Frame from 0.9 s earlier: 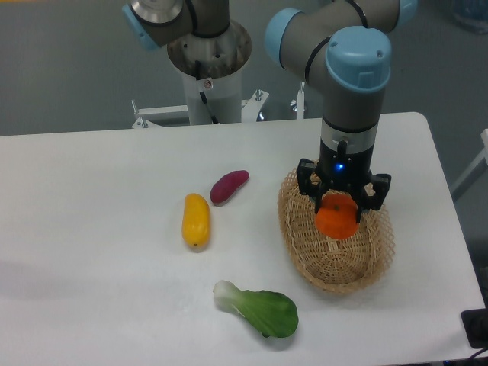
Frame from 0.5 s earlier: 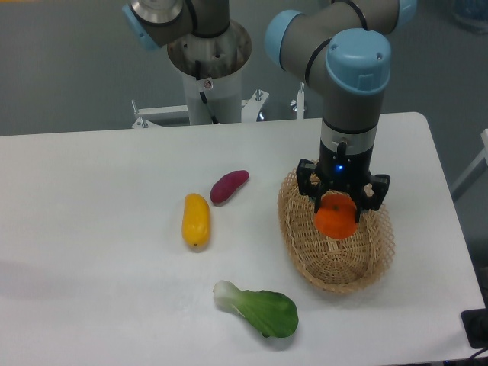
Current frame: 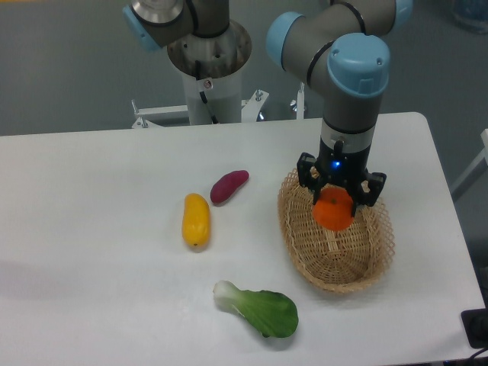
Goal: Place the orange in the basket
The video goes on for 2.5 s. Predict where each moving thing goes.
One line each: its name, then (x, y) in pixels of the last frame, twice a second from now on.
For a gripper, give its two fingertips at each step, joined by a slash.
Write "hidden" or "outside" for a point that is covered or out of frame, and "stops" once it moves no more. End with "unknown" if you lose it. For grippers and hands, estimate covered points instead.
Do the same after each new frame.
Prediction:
orange: (333, 210) (335, 207) (331, 208) (327, 208) (323, 209) (323, 210)
gripper: (350, 214)/(318, 205) (351, 211)/(324, 199) (339, 211)/(314, 200) (339, 211)/(314, 200) (349, 212)/(312, 196) (361, 210)/(322, 194)

